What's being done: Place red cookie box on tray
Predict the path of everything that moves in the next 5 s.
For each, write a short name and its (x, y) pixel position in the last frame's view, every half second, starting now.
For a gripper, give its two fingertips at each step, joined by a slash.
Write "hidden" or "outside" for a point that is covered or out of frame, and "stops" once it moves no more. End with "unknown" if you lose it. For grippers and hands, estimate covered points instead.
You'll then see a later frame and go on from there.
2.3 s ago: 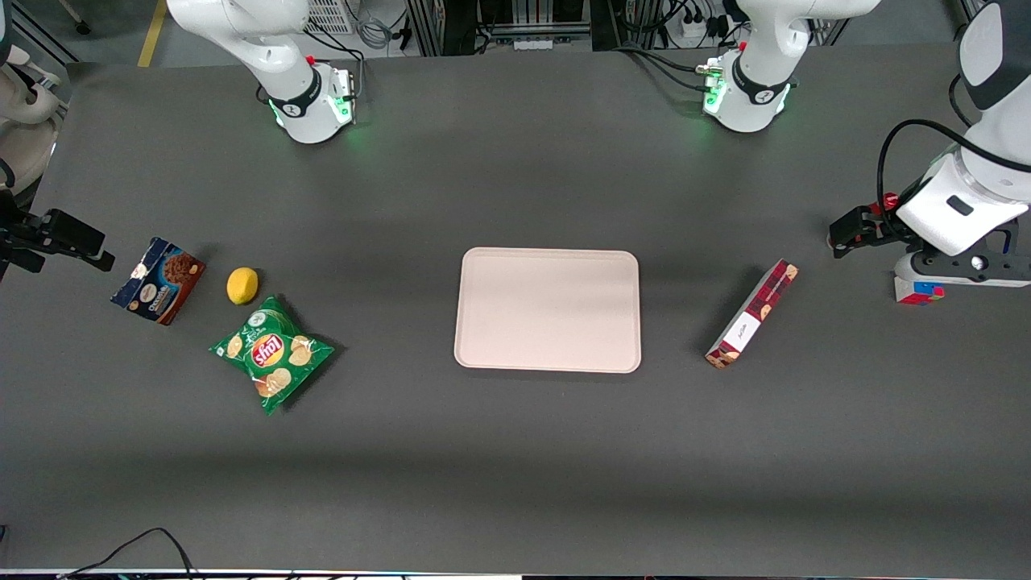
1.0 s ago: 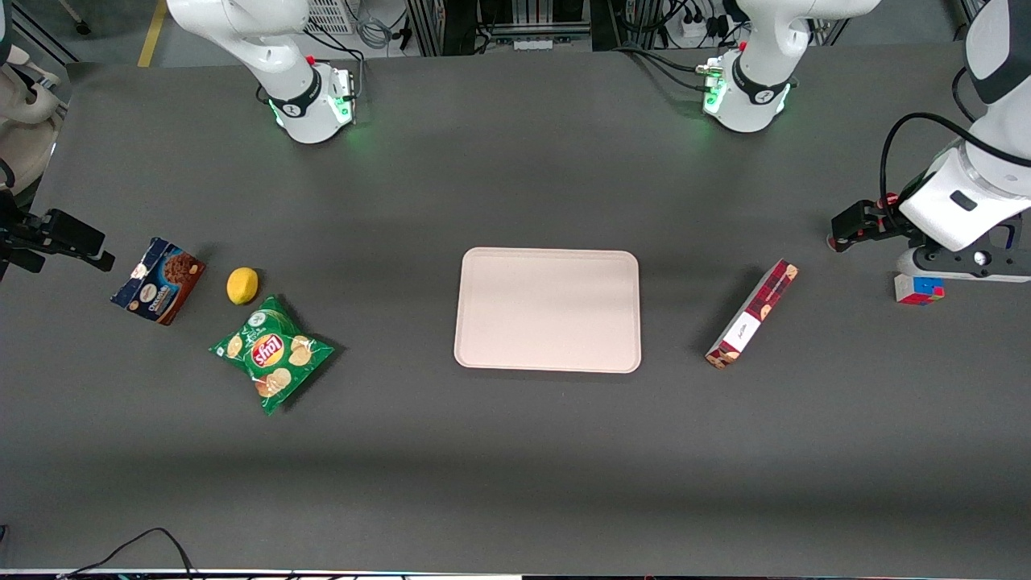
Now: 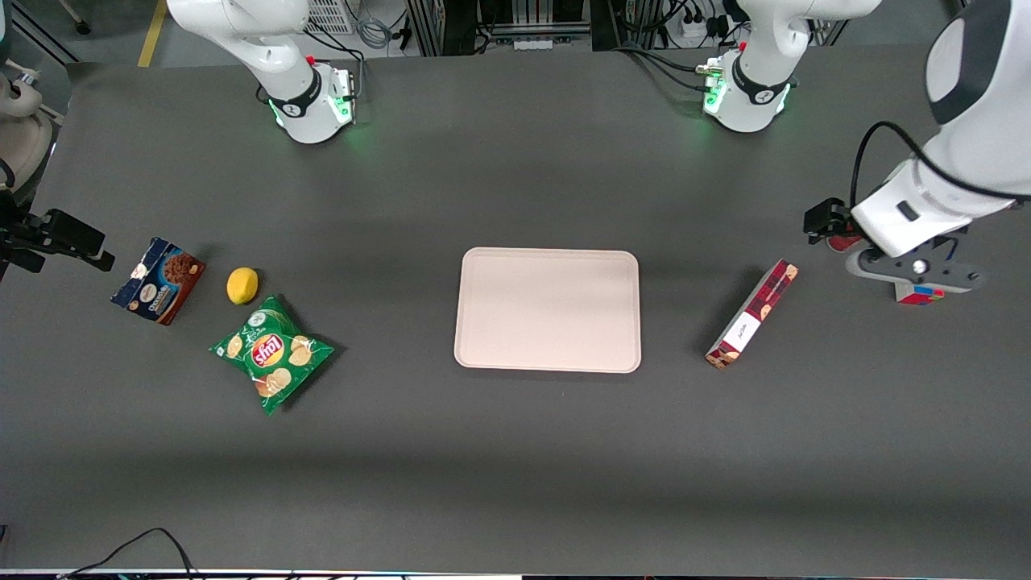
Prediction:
red cookie box: (752, 314) (752, 314) (752, 314) (752, 314) (752, 314) (752, 314) (752, 314) (752, 316) (773, 314) (816, 293) (788, 276)
gripper: (815, 237)/(880, 246) (779, 258)/(835, 278) (763, 273)/(811, 296) (745, 283)/(788, 307) (739, 290)/(780, 314) (740, 294)/(779, 319) (736, 297)/(774, 321) (745, 306)/(760, 315) (760, 309)/(776, 319) (820, 277)/(841, 288) (792, 272)/(814, 281)

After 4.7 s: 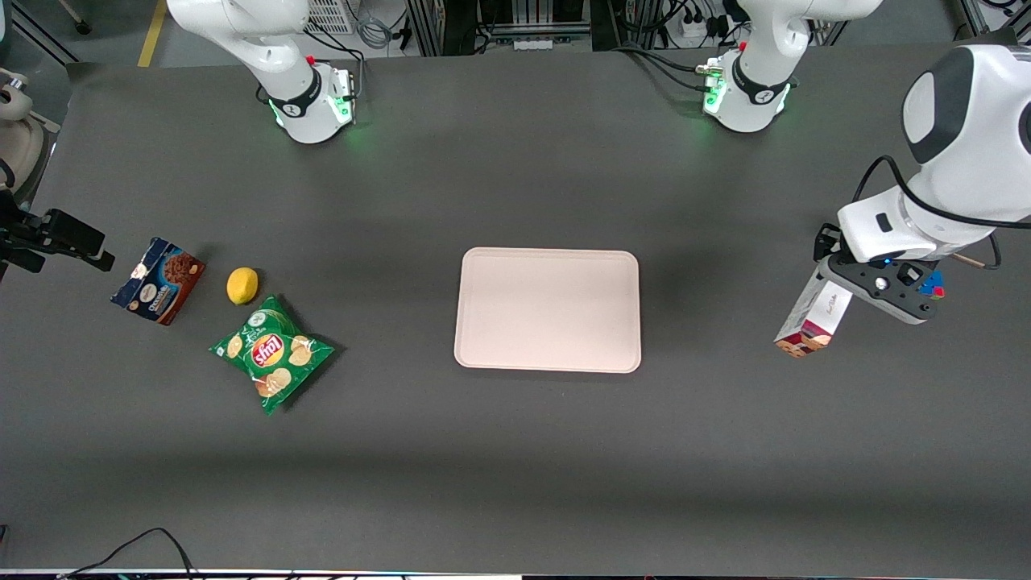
red cookie box: (830, 285) (767, 272) (684, 275) (619, 282) (610, 296) (603, 298) stops
gripper: (822, 273)/(844, 284) (751, 266)/(772, 272) (631, 244)/(651, 243) (608, 274)/(626, 274) (600, 289)/(617, 290) (596, 294)/(613, 294) (597, 296)/(613, 297) (596, 299)/(613, 299) (589, 299)/(618, 300) (583, 298)/(625, 299) (595, 304)/(641, 304)

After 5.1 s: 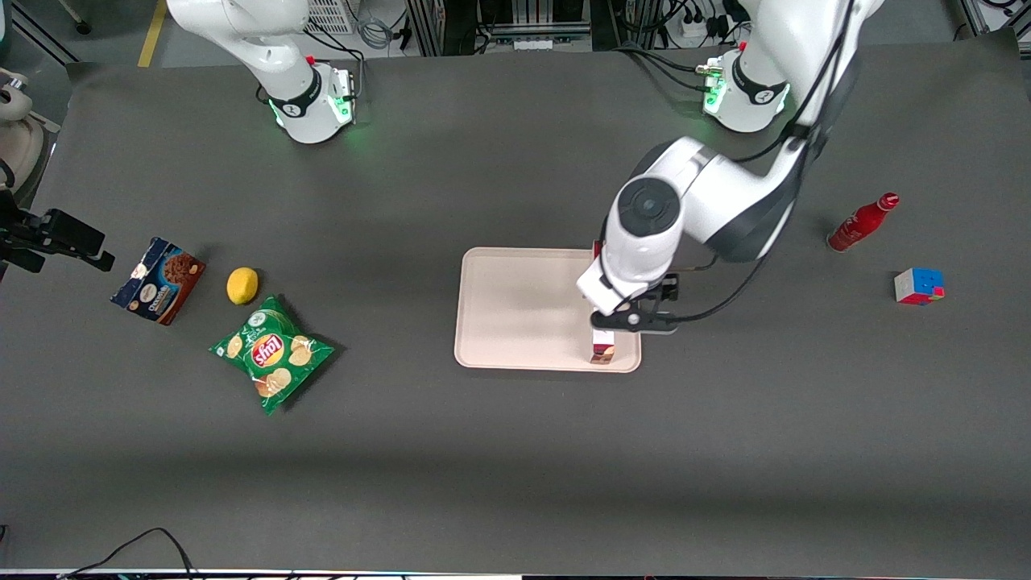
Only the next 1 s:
gripper: (606, 298)/(656, 299) (698, 270)/(760, 274) (818, 270)/(884, 275)

